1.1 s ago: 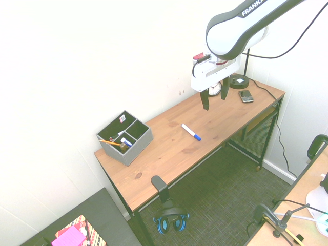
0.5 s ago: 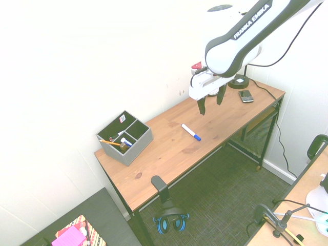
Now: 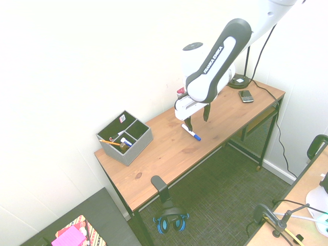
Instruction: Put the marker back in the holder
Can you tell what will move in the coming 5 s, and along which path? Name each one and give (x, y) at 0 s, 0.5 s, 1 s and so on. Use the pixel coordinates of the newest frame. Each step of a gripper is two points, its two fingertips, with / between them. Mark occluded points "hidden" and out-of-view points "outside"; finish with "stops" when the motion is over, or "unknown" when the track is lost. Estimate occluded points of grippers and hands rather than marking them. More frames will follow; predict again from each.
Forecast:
white marker with blue cap: (191, 132) (191, 132) (191, 132) (191, 133) (191, 134) (174, 124) (161, 124) (149, 125) (138, 128) (138, 136) (138, 137)
robot gripper: (191, 131)/(206, 121) (184, 138)/(198, 128) (187, 139)/(197, 131) (190, 138)/(195, 134) (192, 138)/(195, 135) (174, 127)/(178, 125) (160, 126)/(164, 125) (147, 127)/(151, 127) (135, 128)/(140, 130) (132, 128)/(142, 130) (144, 115)/(161, 114)

